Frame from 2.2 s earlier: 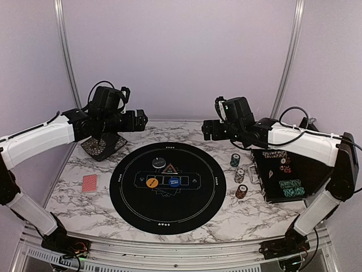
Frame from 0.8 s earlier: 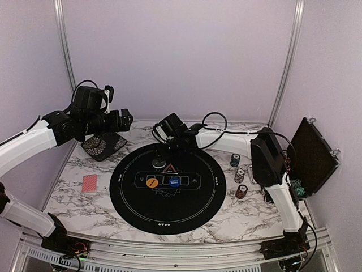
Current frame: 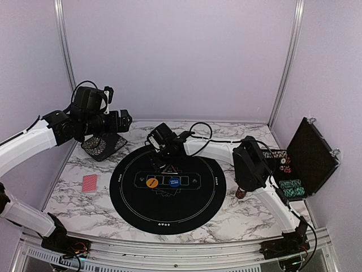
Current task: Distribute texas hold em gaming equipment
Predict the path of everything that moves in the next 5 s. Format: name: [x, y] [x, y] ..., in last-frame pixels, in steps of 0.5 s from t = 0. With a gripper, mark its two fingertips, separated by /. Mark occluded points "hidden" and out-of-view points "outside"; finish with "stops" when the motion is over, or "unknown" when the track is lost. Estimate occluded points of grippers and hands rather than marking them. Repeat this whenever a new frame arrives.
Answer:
clear round dealer button: [159, 163] [159, 163] [159, 163] [159, 163] hidden hidden [195, 169] [205, 176] [208, 180] stops
left gripper: [132, 120]/[131, 117] [131, 120]/[130, 117] [131, 120]/[130, 117] [131, 120]/[130, 117] [132, 120]/[131, 118] [134, 121]/[133, 118] [137, 121]/[135, 119] [139, 123]/[138, 120] stops
right gripper: [157, 168]/[157, 159] [157, 169]/[157, 159] [157, 169]/[158, 159] [158, 168]/[158, 159] [158, 169]/[159, 160] [167, 168]/[168, 159] [185, 171]/[186, 162] [201, 179]/[203, 171] [205, 184]/[207, 176] [202, 183]/[206, 175] [198, 182]/[203, 174]

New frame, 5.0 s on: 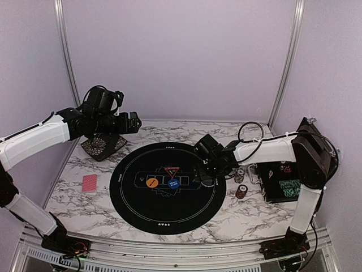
blue small blind button: [174, 184] hidden hidden hidden hidden hidden hidden [170, 192] [172, 192] [173, 197] [170, 205]
right gripper: [199, 182]/[204, 175] [187, 183]/[190, 175] [174, 187]/[174, 178] [172, 189]/[173, 179] [173, 188]/[173, 179] [170, 195]/[171, 187] [167, 197]/[168, 188] [165, 192]/[165, 184] [167, 193]/[168, 185] [169, 198]/[170, 191] [167, 206]/[167, 199]

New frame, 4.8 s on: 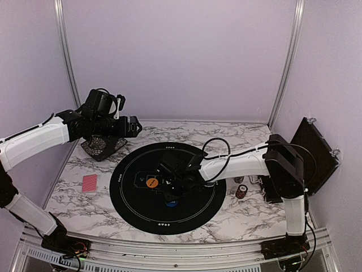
blue small blind button: [171, 202] [167, 211] [165, 215] stops
left gripper: [142, 129]/[141, 126] [143, 129]/[141, 126] [142, 128]/[141, 125] [140, 127]/[138, 124] [137, 126]/[136, 124] [135, 125]/[134, 123] stops
right gripper: [168, 202]/[169, 196] [164, 212]/[165, 206] [162, 216]/[163, 210] [158, 206]/[158, 199] [154, 195]/[154, 188] [149, 185]/[150, 177] [147, 181]/[148, 173] [151, 175]/[151, 167] [157, 169]/[158, 161] [165, 161]/[166, 154] [168, 157]/[169, 150]

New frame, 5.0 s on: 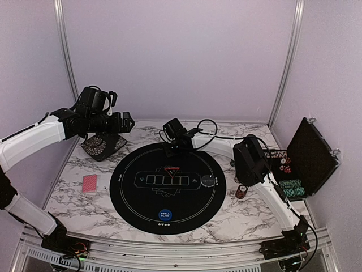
red and black triangular all-in marker: [172, 171] [172, 171] [172, 171] [172, 171] [172, 171] [172, 171] [171, 171] [160, 165] [148, 161] stops
right gripper: [168, 157]/[169, 150] [168, 157]/[169, 150] [164, 158]/[166, 149] [172, 161]/[171, 152] [185, 167]/[182, 159] [187, 176]/[183, 169] [177, 180]/[174, 173] [165, 173]/[162, 167] [152, 170]/[149, 164] [152, 175]/[148, 168] [156, 167]/[153, 161]

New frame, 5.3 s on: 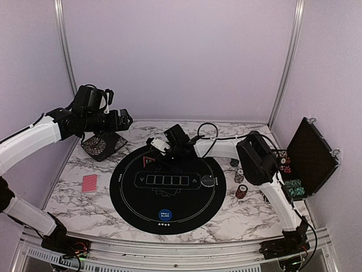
red and black triangular all-in marker: [148, 161] [142, 162] [139, 163] stops
left gripper: [133, 121]/[132, 118] [132, 120]/[131, 117] [131, 120]/[130, 117] [130, 120]/[129, 117] [132, 123]/[131, 120] [136, 127]/[135, 124] stops
right gripper: [159, 163]/[156, 157] [149, 167]/[145, 160] [145, 168]/[142, 161] [149, 162]/[146, 155] [172, 151]/[170, 144] [206, 149]/[204, 142] [228, 155]/[227, 147] [236, 177]/[235, 168] [239, 190]/[239, 181] [240, 192]/[241, 184] [240, 193]/[241, 185]

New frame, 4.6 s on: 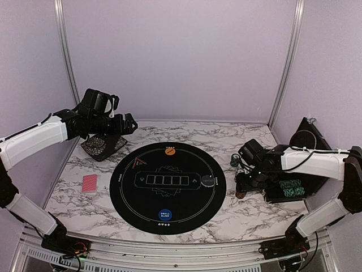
right gripper: [240, 193]/[241, 185] [240, 193]/[241, 185] [240, 193]/[241, 186] [240, 193]/[241, 186] [240, 193]/[241, 186] [240, 193]/[241, 185] [234, 195]/[235, 188] [222, 203]/[223, 196] [202, 220]/[203, 212] [187, 231]/[189, 223] [181, 236]/[182, 228]

